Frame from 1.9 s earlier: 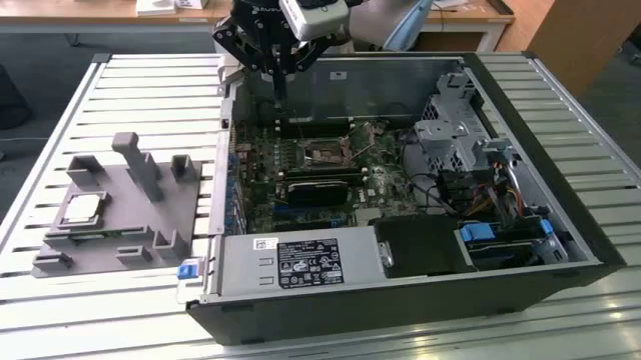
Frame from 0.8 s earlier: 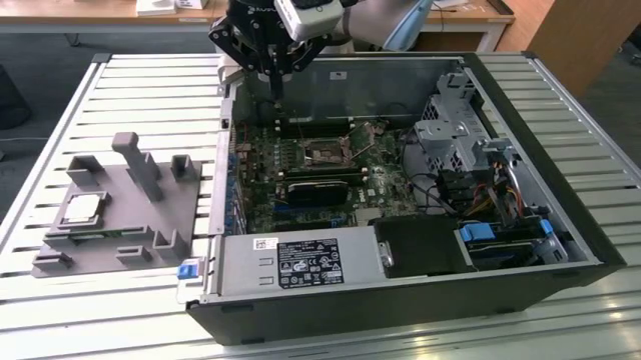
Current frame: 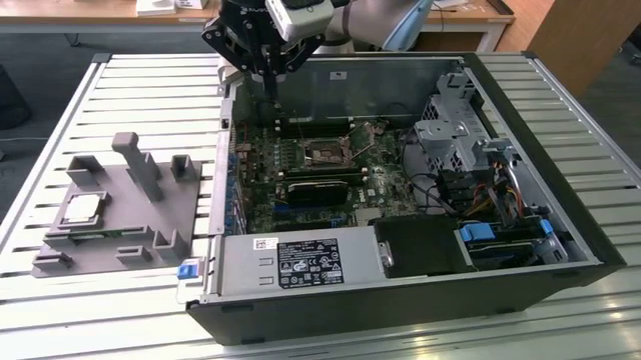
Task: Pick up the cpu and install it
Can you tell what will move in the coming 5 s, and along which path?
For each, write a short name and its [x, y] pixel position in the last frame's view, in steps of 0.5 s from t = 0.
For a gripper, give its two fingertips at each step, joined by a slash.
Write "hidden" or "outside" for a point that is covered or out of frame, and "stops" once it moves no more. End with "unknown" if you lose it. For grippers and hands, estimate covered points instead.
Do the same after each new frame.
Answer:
gripper: [274, 103]/[273, 103] [270, 104]/[270, 104] [268, 104]/[267, 104] [265, 104]/[265, 104] [263, 104]/[263, 104] [261, 105]/[260, 105] [258, 105]/[257, 105] [255, 105]/[254, 105] [252, 106]/[252, 106] [250, 106]/[249, 106] [247, 106]/[246, 106]

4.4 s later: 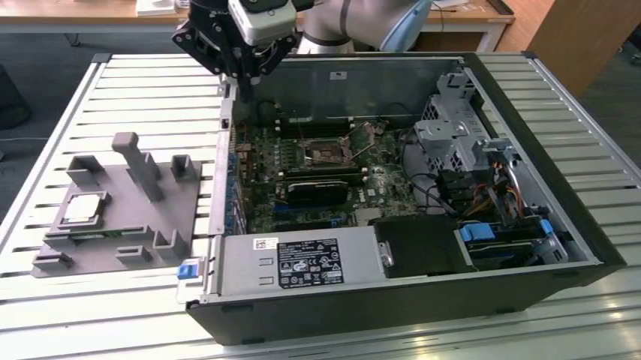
gripper: [250, 106]/[250, 106] [247, 106]/[247, 106] [245, 107]/[244, 107] [242, 107]/[242, 107] [239, 107]/[239, 107] [237, 108]/[236, 108] [234, 108]/[234, 108] [231, 108]/[230, 108] [228, 109]/[228, 109] [225, 109]/[225, 109] [222, 109]/[221, 109]

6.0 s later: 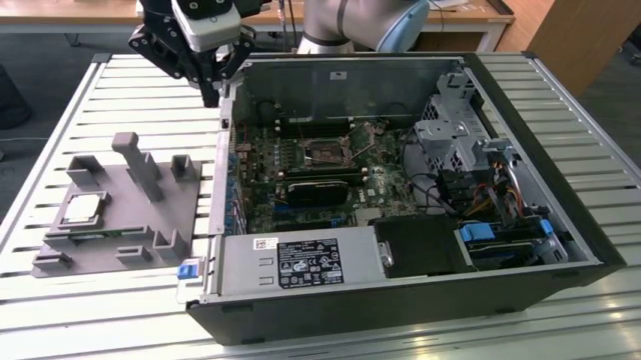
gripper: [215, 110]/[214, 110] [211, 111]/[211, 111] [208, 111]/[207, 111] [204, 112]/[203, 112] [199, 112]/[199, 112] [195, 112]/[194, 112] [191, 113]/[190, 113] [186, 113]/[186, 113] [182, 114]/[182, 114] [179, 114]/[178, 114] [175, 115]/[175, 115]

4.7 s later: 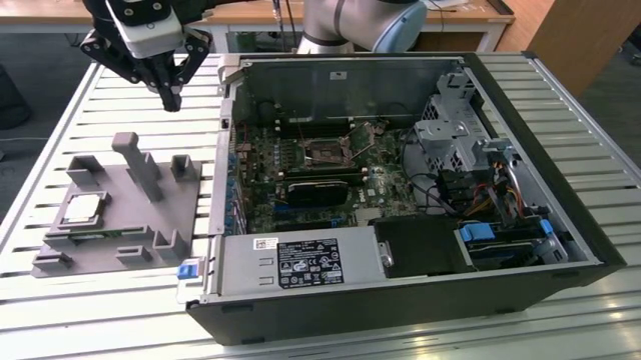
gripper: [177, 115]/[177, 115] [174, 115]/[173, 115] [170, 115]/[170, 115] [167, 116]/[166, 116] [164, 116]/[163, 116] [160, 117]/[160, 117] [157, 117]/[157, 117] [151, 118]/[150, 118] [138, 118]/[137, 118] [126, 119]/[125, 119] [114, 120]/[114, 120]

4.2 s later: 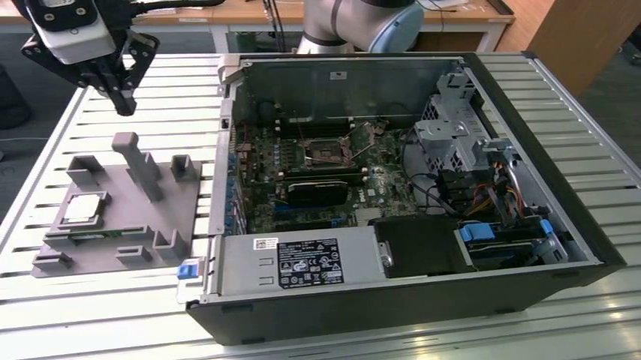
gripper: [133, 119]/[132, 119] [121, 119]/[121, 119] [108, 120]/[108, 120] [95, 121]/[94, 121] [79, 122]/[78, 122] [59, 125]/[59, 125] [44, 126]/[43, 126] [34, 126]/[33, 126] [26, 127]/[25, 127] [20, 127]/[19, 127] [16, 129]/[15, 129]

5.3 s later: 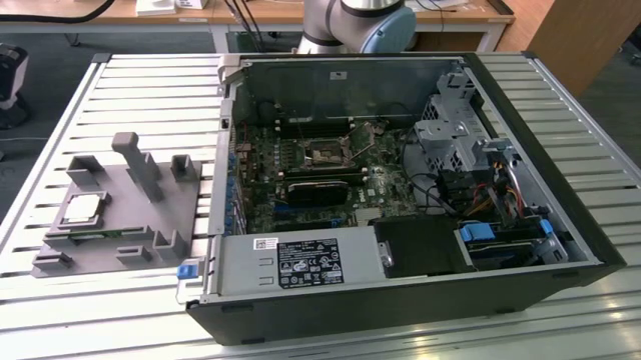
gripper: [16, 130]/[16, 130] [17, 132]/[17, 132] [18, 135]/[17, 135] [18, 137]/[18, 137] [26, 140]/[15, 140] [36, 143]/[10, 143] [45, 145]/[4, 145] [51, 147]/[0, 147] [55, 149]/outside stops

